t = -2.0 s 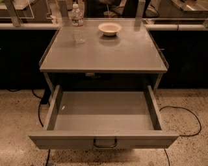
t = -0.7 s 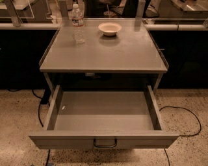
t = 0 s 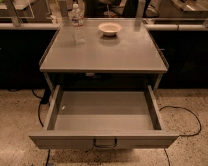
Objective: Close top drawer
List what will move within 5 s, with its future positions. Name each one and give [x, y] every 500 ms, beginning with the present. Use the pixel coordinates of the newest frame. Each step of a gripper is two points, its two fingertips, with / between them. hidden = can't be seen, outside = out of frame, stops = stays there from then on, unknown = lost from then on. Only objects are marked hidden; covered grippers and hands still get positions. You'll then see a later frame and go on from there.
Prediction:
robot gripper with yellow fingers: outside outside outside [192, 153]/[206, 165] [180, 154]/[202, 165] [175, 154]/[195, 165] [168, 152]/[187, 165] [163, 149]/[182, 165] [161, 145]/[180, 165] [158, 141]/[178, 165] [156, 137]/[176, 165]

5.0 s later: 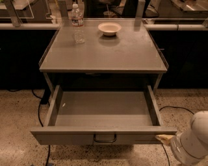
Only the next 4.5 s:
gray drawer with black handle: [104, 113] [104, 108] [104, 105] [104, 102] [104, 98] [104, 93] [104, 88] [104, 87] [104, 84] [104, 82]
robot gripper with yellow fingers: [156, 137]/[176, 165] [151, 127]/[172, 165] [149, 123]/[171, 165] [148, 120]/[169, 163] [147, 114]/[166, 154] [141, 107]/[158, 144] [135, 99]/[151, 135] [133, 97]/[148, 131] [130, 93]/[144, 125] [128, 91]/[141, 122]

